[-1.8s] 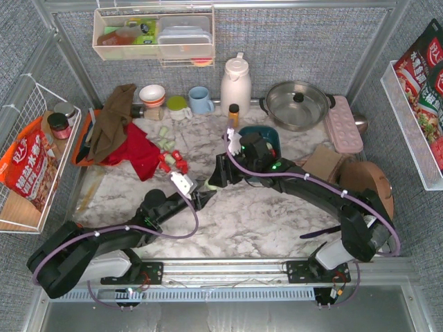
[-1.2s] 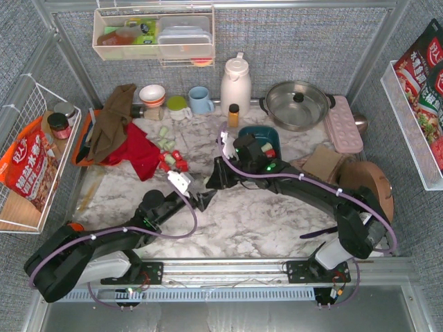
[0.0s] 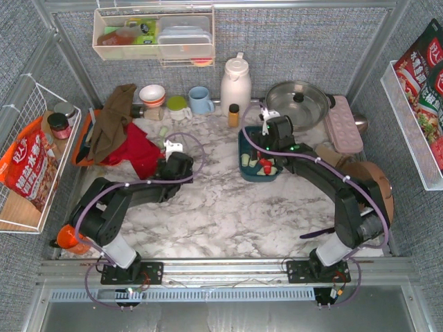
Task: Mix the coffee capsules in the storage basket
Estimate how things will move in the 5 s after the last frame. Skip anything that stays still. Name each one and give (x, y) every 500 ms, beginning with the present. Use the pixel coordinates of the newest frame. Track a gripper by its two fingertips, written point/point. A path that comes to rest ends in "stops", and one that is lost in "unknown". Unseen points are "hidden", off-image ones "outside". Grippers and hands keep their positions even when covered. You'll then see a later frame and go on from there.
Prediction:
red coffee capsule: hidden hidden (201, 174) (209, 173) (214, 173) (214, 174) hidden hidden hidden hidden hidden
red coffee capsule: hidden hidden hidden (180, 165) (180, 165) (180, 165) hidden hidden hidden hidden (214, 181)
robot's left gripper: (169, 174)/(188, 172) (179, 171)/(189, 170) (188, 173)/(196, 175) (212, 171)/(218, 178) (217, 168)/(223, 175) (217, 167)/(224, 176) (198, 164)/(217, 177) (164, 167)/(187, 165) (171, 165)/(192, 162) (177, 167)/(185, 165) (206, 172)/(215, 178)
robot's right gripper: (251, 151)/(270, 147) (249, 150)/(267, 146) (239, 153)/(256, 148) (220, 168)/(232, 164) (216, 172)/(225, 170) (215, 172)/(218, 171) (233, 154)/(238, 152) (252, 144)/(270, 142) (250, 152)/(268, 150) (248, 151)/(266, 149) (230, 158)/(244, 152)

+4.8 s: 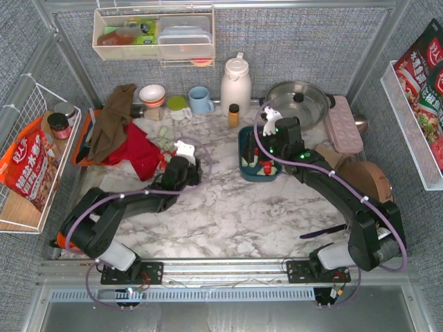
red coffee capsule: hidden (217, 180) (222, 177) (223, 177) hidden (251, 149) stops
robot's left gripper: (191, 169)/(202, 170) (218, 176)/(225, 186) (226, 175)/(232, 186) (215, 168)/(230, 188) (186, 166)/(208, 178) (164, 173)/(189, 178) (154, 170)/(178, 167) (158, 167)/(179, 161) (162, 168)/(172, 163) (160, 169)/(169, 164) (164, 165)/(169, 162)
robot's right gripper: (241, 153)/(257, 149) (222, 175)/(230, 168) (221, 185)/(228, 179) (228, 175)/(233, 172) (260, 148)/(266, 147) (259, 144)/(264, 142) (252, 147)/(270, 142) (266, 161)/(290, 156) (270, 156)/(294, 152) (266, 157)/(290, 153) (265, 157)/(289, 152)

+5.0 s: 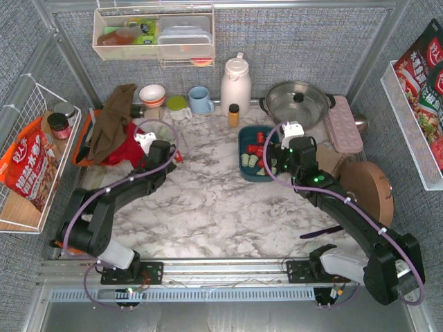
red coffee capsule: hidden (217, 173) hidden hidden hidden hidden (251, 144) stops
robot's left gripper: (165, 164)/(171, 161) (206, 169)/(212, 173) (234, 177)/(238, 184) (239, 177)/(242, 184) (238, 175)/(242, 183) (224, 170)/(238, 192) (192, 163)/(215, 173) (167, 158)/(189, 155) (168, 159)/(181, 154) (164, 160)/(174, 154) (161, 159)/(172, 152)
robot's right gripper: (265, 157)/(289, 152) (259, 157)/(282, 152) (237, 175)/(255, 165) (233, 184)/(248, 176) (232, 182)/(238, 179) (237, 169)/(244, 168) (248, 133)/(263, 133) (249, 147)/(267, 145) (257, 165)/(275, 162) stops

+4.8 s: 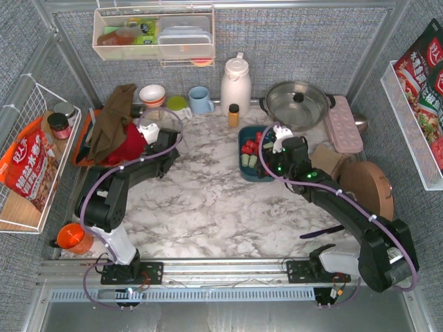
pale green coffee capsule: hidden hidden hidden hidden (230, 178) (230, 178) hidden hidden (254, 172) stops
robot's left gripper: (161, 158)/(172, 151) (165, 162)/(174, 156) (167, 160)/(172, 156) (190, 159)/(197, 159) (224, 173)/(229, 180) (233, 176)/(236, 183) (232, 172)/(239, 187) (212, 169)/(229, 188) (184, 161)/(208, 168) (168, 150)/(190, 147) (167, 152)/(182, 146)
robot's right gripper: (254, 166)/(272, 162) (254, 166)/(272, 162) (254, 167)/(271, 163) (250, 165)/(267, 160) (234, 175)/(247, 169) (226, 184)/(237, 178) (228, 183)/(234, 180) (247, 161)/(255, 159) (249, 162)/(259, 159) (254, 169)/(269, 166) (255, 171)/(270, 168)

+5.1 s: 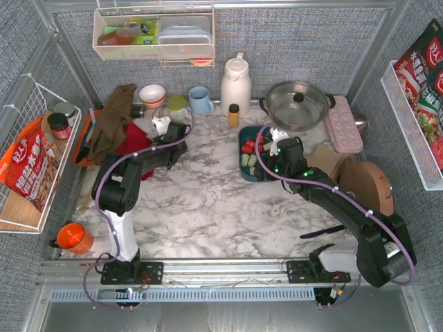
red coffee capsule: hidden hidden hidden (212, 176) (224, 179) (229, 182) hidden hidden hidden hidden hidden
robot's left gripper: (168, 152)/(181, 146) (165, 154)/(174, 148) (168, 156)/(175, 152) (204, 170)/(211, 174) (231, 173)/(236, 182) (234, 175)/(239, 184) (213, 164)/(231, 183) (172, 151)/(195, 149) (157, 161)/(174, 156) (151, 153)/(166, 150) (160, 154)/(169, 153)
robot's right gripper: (254, 171)/(269, 168) (253, 172)/(267, 169) (252, 173)/(267, 170) (244, 169)/(257, 165) (229, 181)/(240, 175) (228, 183)/(234, 180) (244, 171)/(252, 168) (248, 166)/(261, 163) (254, 174)/(269, 170) stops

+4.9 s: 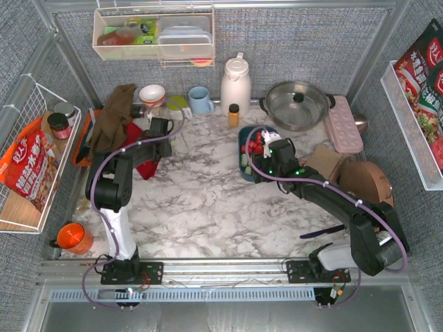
red coffee capsule: hidden hidden hidden (173, 154) hidden (177, 158) (193, 160) (216, 166) (232, 173) (236, 174) (237, 173)
robot's left gripper: (158, 155)/(168, 153) (156, 151)/(165, 150) (155, 150)/(164, 149) (155, 162)/(168, 159) (167, 155)/(180, 153) (170, 152)/(177, 151) (180, 154)/(188, 154) (216, 162)/(222, 168) (233, 166)/(238, 176) (238, 167)/(243, 177) (239, 166)/(244, 178)
robot's right gripper: (253, 173)/(267, 170) (252, 173)/(267, 169) (252, 173)/(266, 169) (251, 173)/(266, 169) (251, 174)/(265, 170) (251, 174)/(265, 170) (250, 173)/(265, 169) (247, 170)/(261, 164) (235, 174)/(251, 168) (233, 173)/(246, 168) (236, 172)/(243, 169)

